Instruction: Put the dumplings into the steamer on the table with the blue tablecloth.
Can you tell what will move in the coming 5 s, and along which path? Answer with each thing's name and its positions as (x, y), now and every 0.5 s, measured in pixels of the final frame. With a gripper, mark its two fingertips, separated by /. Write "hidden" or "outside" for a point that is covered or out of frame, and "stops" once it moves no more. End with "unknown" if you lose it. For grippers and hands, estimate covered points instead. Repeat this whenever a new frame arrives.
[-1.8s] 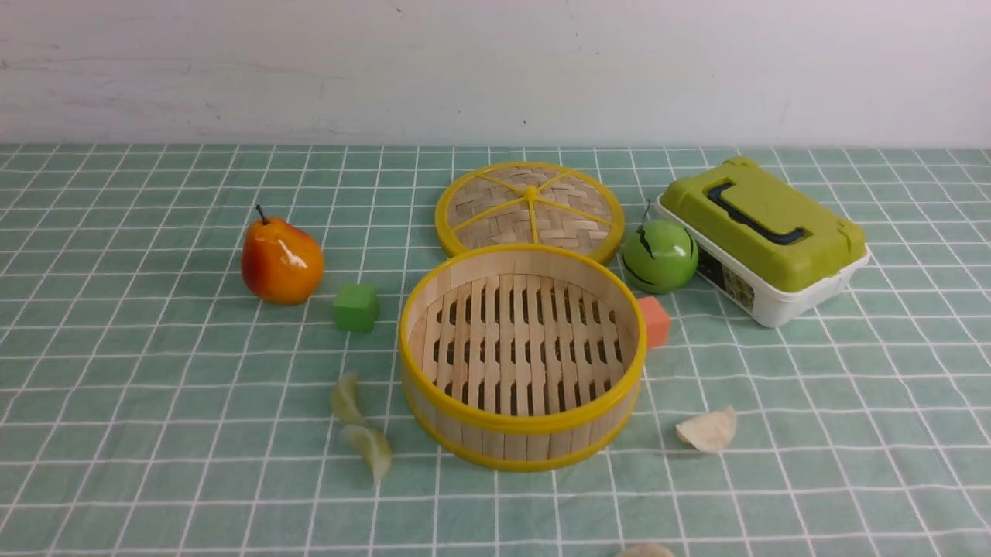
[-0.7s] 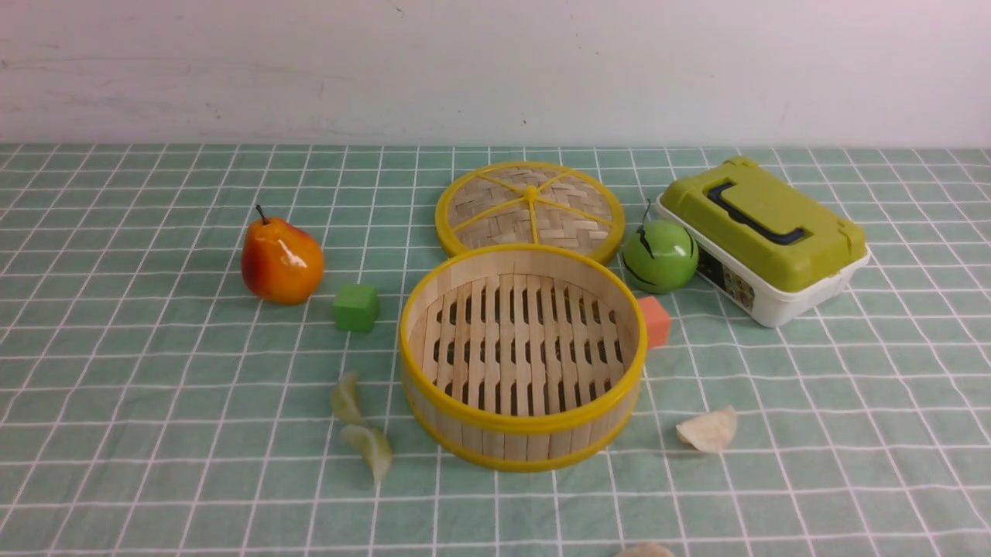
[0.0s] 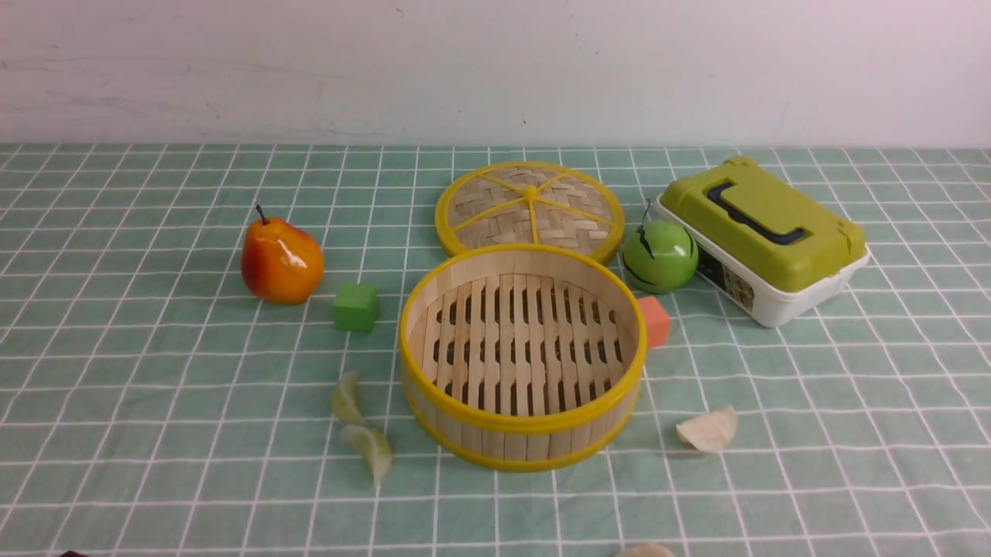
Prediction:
pale green dumpling: (347, 401) (347, 401) (347, 401) (347, 401) (345, 402) (372, 383) (510, 302) (546, 341) (552, 345) stops
robot's left gripper: outside outside/(76, 530) (74, 489)/(74, 489) (244, 389)/(299, 387) (305, 389)/(373, 387) (324, 383)/(350, 381) (512, 291)/(538, 292) (522, 348)/(574, 350) (404, 206)/(481, 219) (279, 371)/(351, 365) (339, 450)/(396, 442)
robot's right gripper: outside outside outside (922, 449)/(923, 449) (922, 450)/(924, 449) stops

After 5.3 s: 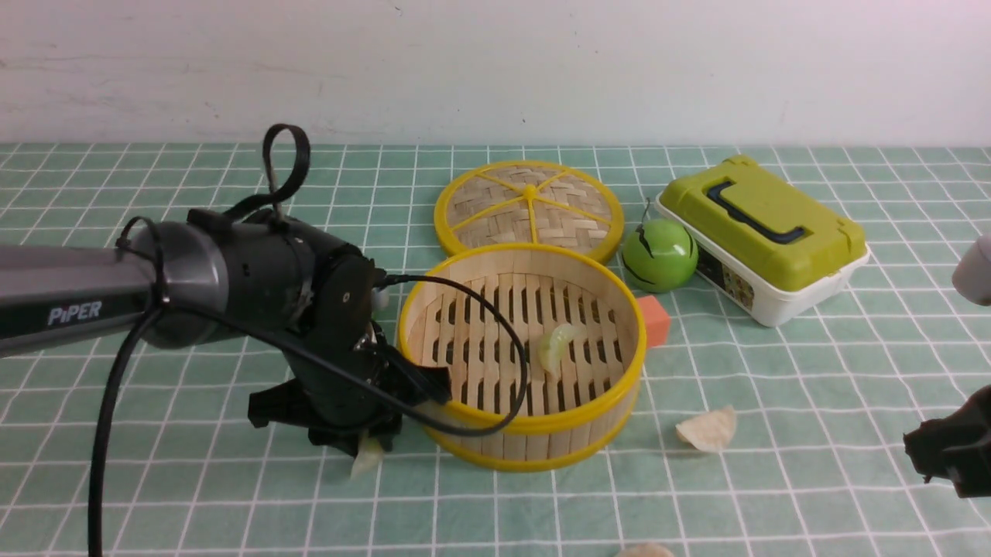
pale green dumpling: (367, 450) (468, 268) (498, 329) (503, 344) stops
white dumpling: (708, 430) (708, 430) (708, 430) (708, 430) (708, 430) (708, 430) hidden hidden hidden (534, 302) (538, 297)
robot's left gripper: (363, 447)/(386, 444) (462, 258)/(489, 255) (497, 334)/(519, 334) (466, 301)/(523, 303) (281, 228)/(284, 228) (132, 468)/(132, 468) (135, 472)/(135, 472) (135, 472)/(135, 472) (134, 475)/(134, 475) (123, 491)/(123, 491) (124, 502)/(125, 502)
robot's right gripper: (915, 452)/(932, 445) (914, 452)/(933, 445) (912, 453)/(934, 444) (909, 447)/(932, 439) (880, 357)/(883, 356) (758, 401)/(769, 392) (694, 449)/(706, 391) (697, 447)/(703, 418) (581, 292)/(602, 267) (505, 308)/(533, 292) (542, 285)/(600, 252)

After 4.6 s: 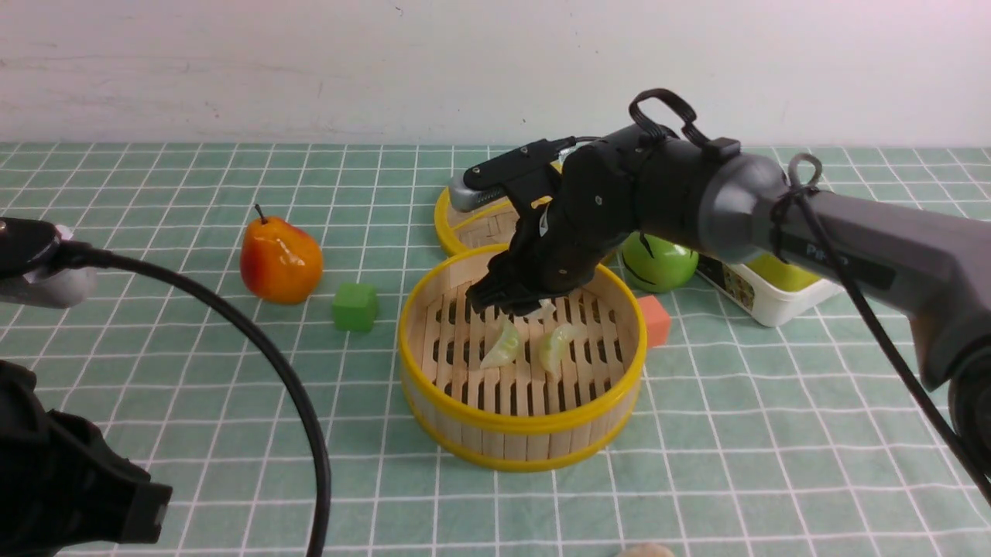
white dumpling: (646, 554) (646, 554) hidden hidden hidden hidden (513, 387) stops
robot's left gripper: (123, 491)/(123, 491) (126, 510)/(128, 510) (127, 513)/(131, 514) (125, 515)/(131, 517) (119, 522)/(127, 523) (118, 522)/(128, 524) outside outside stops
robot's right gripper: (504, 304)/(534, 289) (564, 288)/(621, 252) outside/(713, 524) outside/(649, 520) (630, 534)/(644, 514) (507, 351)/(523, 336) (478, 379)/(522, 344) (589, 264)/(601, 255) (790, 282)/(790, 282) (849, 278)/(850, 277) (978, 398)/(979, 398)

